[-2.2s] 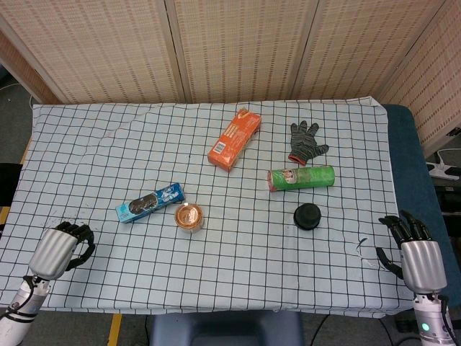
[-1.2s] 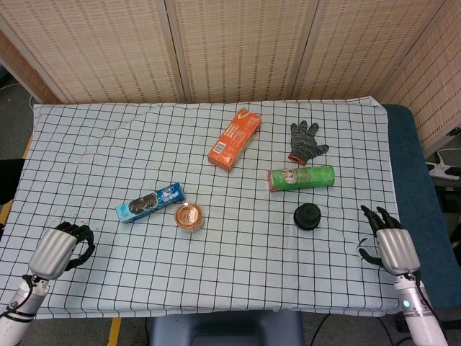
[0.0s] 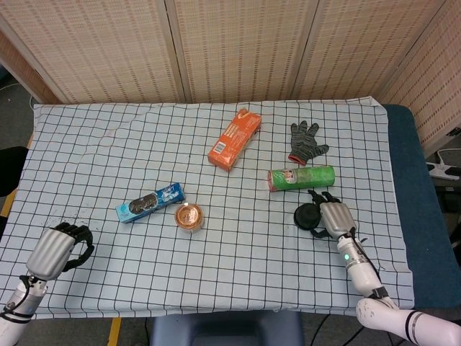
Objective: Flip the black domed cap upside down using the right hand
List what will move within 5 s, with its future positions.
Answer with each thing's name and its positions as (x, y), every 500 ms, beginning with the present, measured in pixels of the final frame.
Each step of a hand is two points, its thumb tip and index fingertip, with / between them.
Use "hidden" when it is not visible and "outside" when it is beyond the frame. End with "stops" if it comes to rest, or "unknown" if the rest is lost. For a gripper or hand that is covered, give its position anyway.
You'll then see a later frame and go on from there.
black domed cap: (308, 216) (308, 216) (307, 216) (302, 207) (331, 200) (349, 202) (335, 208) (336, 207) (337, 207) (340, 213) (329, 215)
black round base with dice: (306, 218) (306, 218) (306, 217) (300, 208) (329, 201) (348, 203) (332, 209) (333, 208) (335, 208) (339, 214) (328, 215)
right hand: (311, 231)/(309, 190) (308, 234)/(305, 197) (309, 231)/(307, 201) (302, 222)/(301, 192) (334, 217)/(333, 185) (352, 219)/(349, 187) (333, 226)/(333, 191) (336, 225)/(336, 191) (342, 224)/(336, 192) (345, 229)/(340, 197) (334, 230)/(329, 199)

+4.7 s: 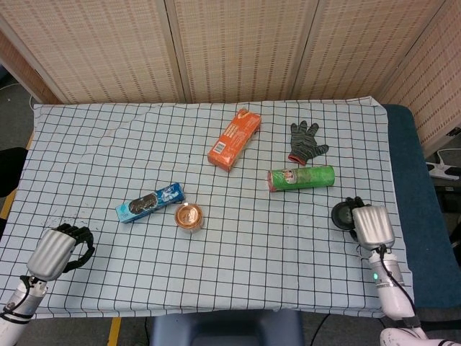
black domed cap: (346, 216) (318, 214) (326, 222) (328, 228) (329, 230) (329, 230) (329, 228) (336, 225) (363, 229) (373, 231) (366, 232)
black round base with dice: (345, 216) (316, 215) (325, 223) (327, 229) stops
right hand: (351, 231)/(346, 199) (323, 230)/(318, 198) (331, 237)/(326, 206) (333, 243)/(328, 213) (333, 245)/(328, 215) (335, 245)/(329, 212) (333, 243)/(329, 212) (339, 239)/(337, 208) (364, 243)/(364, 213) (373, 245)/(374, 215) (372, 246)/(372, 209)

